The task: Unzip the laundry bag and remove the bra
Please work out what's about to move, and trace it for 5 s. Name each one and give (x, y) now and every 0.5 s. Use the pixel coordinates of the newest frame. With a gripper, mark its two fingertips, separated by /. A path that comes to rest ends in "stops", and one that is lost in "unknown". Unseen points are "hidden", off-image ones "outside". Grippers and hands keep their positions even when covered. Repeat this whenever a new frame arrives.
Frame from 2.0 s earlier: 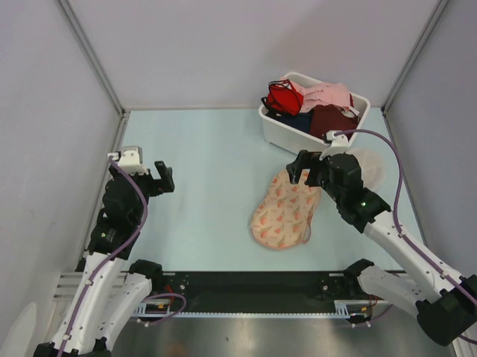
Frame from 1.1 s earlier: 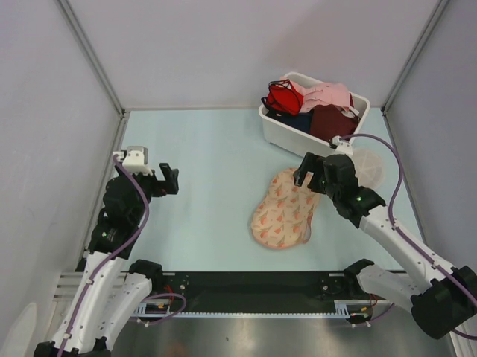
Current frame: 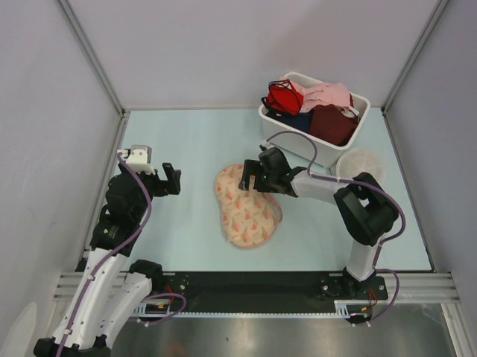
peach patterned laundry bag: (247, 207) (237, 209) (237, 209) (236, 209) (223, 201) (213, 193) (212, 190) (212, 190) (212, 189) stops
robot's left gripper: (151, 169)/(179, 170) (151, 169)/(178, 170) (153, 175)/(180, 172) (168, 194)/(192, 189) (178, 210)/(200, 205) (182, 216)/(203, 210) (192, 215)/(210, 210) (199, 212)/(214, 207) (207, 208)/(212, 206) (211, 203)/(211, 203) (210, 202)/(210, 202)
robot's right gripper: (240, 187)/(261, 188) (228, 185)/(250, 182) (252, 211)/(275, 210) (250, 226)/(273, 227) (237, 220)/(260, 220) (229, 191)/(251, 191) (229, 206)/(252, 203) (219, 232)/(237, 228) (215, 227)/(230, 224) (219, 223)/(232, 221) (227, 218)/(232, 217)

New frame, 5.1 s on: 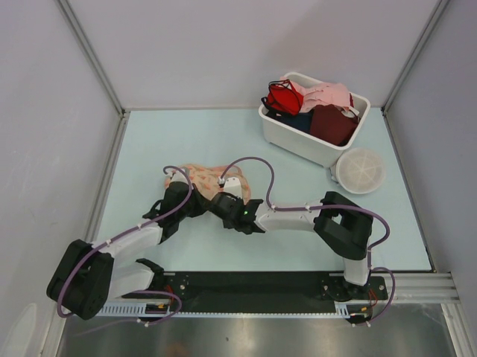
peach patterned laundry bag: (208, 188) (206, 188) (205, 189) (212, 185) (227, 184) (221, 184) (221, 184) (220, 184) (219, 184) (221, 184) (239, 185)
robot's left gripper: (210, 202)/(210, 202) (209, 202)/(209, 202) (207, 203)/(207, 203) (214, 195)/(214, 195) (205, 194)/(222, 192) (204, 214)/(218, 210) (213, 214)/(213, 214) (213, 212)/(213, 212) (209, 211)/(209, 211) (208, 208)/(208, 208) (211, 201)/(216, 201)
robot's right gripper: (228, 217)/(231, 216) (230, 217)/(230, 217) (241, 214)/(241, 214) (244, 214)/(244, 214) (233, 225)/(233, 225) (224, 225)/(224, 225) (222, 226)/(222, 226) (224, 226)/(224, 226) (231, 223)/(231, 223) (234, 222)/(234, 222) (229, 227)/(229, 227)

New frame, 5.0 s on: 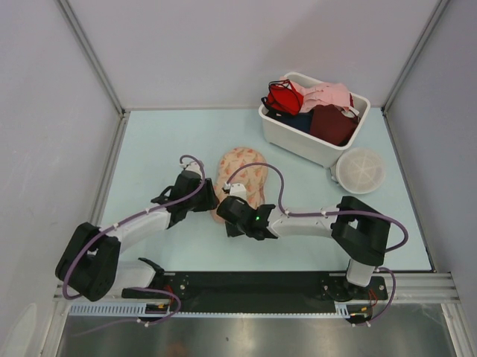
peach patterned laundry bag: (240, 185) (237, 187) (236, 188) (235, 188) (235, 189) (235, 188) (236, 187) (243, 188) (241, 191) (238, 195) (238, 196)
robot's left gripper: (206, 202)/(219, 200) (196, 201)/(215, 197) (201, 215)/(215, 210) (209, 215)/(210, 214) (211, 214)/(211, 214) (211, 214)/(211, 214) (212, 207)/(212, 207) (199, 198)/(218, 195) (191, 226)/(211, 220) (200, 227)/(212, 221) (208, 222)/(208, 222)
robot's right gripper: (228, 228)/(228, 228) (221, 227)/(221, 227) (217, 229)/(217, 229) (216, 229)/(216, 229) (218, 230)/(218, 230) (230, 229)/(230, 229) (238, 222)/(238, 222) (237, 223)/(237, 223) (229, 229)/(229, 229) (221, 234)/(221, 234) (221, 234)/(221, 234)

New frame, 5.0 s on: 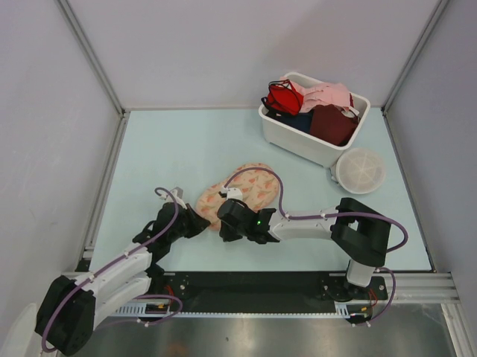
peach patterned laundry bag: (238, 196) (238, 196) (238, 196) (240, 200) (242, 205) stops
robot's left gripper: (208, 222)/(208, 222) (207, 220)/(207, 220) (205, 218)/(205, 218) (200, 207)/(208, 205) (196, 218)/(208, 213) (202, 222)/(206, 220) (205, 221)/(205, 221) (204, 219)/(204, 219) (203, 217)/(203, 217) (198, 205)/(211, 201) (194, 216)/(212, 210)
robot's right gripper: (221, 234)/(221, 234) (222, 232)/(222, 232) (234, 228)/(234, 228) (228, 229)/(228, 229) (218, 232)/(218, 232) (216, 234)/(216, 234) (216, 233)/(216, 233) (223, 232)/(223, 232) (235, 230)/(235, 230) stops

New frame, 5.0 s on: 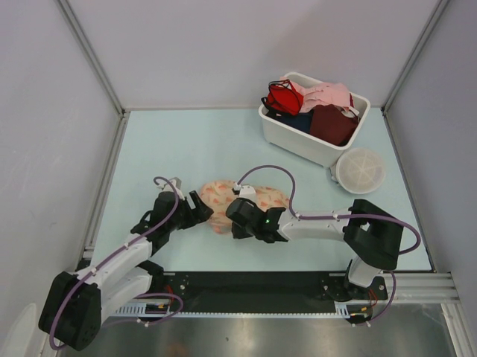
robot's left gripper: (194, 217)/(212, 210) (205, 218)/(214, 214) (210, 215)/(210, 215) (210, 212)/(210, 212) (207, 210)/(207, 210) (195, 210)/(212, 203) (194, 222)/(212, 216) (201, 221)/(217, 215) (210, 222)/(210, 222) (210, 216)/(210, 216) (206, 209)/(206, 209)
robot's right gripper: (233, 230)/(233, 230) (232, 230)/(232, 230) (231, 230)/(231, 230) (235, 229)/(235, 229) (247, 232)/(247, 232) (250, 232)/(250, 232) (251, 229)/(251, 229) (248, 236)/(248, 236) (241, 237)/(241, 237) (241, 237)/(241, 237) (252, 238)/(252, 238)

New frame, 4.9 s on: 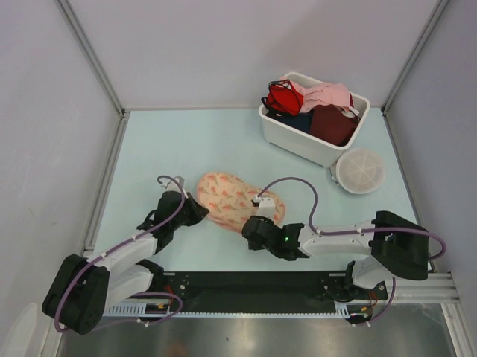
peach patterned laundry bag: (238, 203) (238, 200) (241, 199) (234, 194) (233, 194) (232, 194) (231, 193) (230, 194) (229, 195) stops
robot's left gripper: (207, 210)/(207, 210) (206, 206)/(206, 206) (200, 195)/(218, 189) (199, 219)/(215, 213) (211, 224)/(221, 220) (219, 218)/(219, 218) (216, 215)/(216, 215) (210, 208)/(210, 208) (203, 207)/(215, 204) (204, 222)/(213, 219) (208, 220)/(208, 220)
robot's right gripper: (249, 237)/(249, 237) (254, 238)/(254, 238) (247, 240)/(247, 240) (226, 237)/(226, 237) (224, 238)/(224, 238) (223, 238)/(223, 238) (227, 238)/(227, 238) (233, 239)/(233, 239) (227, 240)/(227, 240) (214, 240)/(214, 240) (212, 240)/(212, 240)

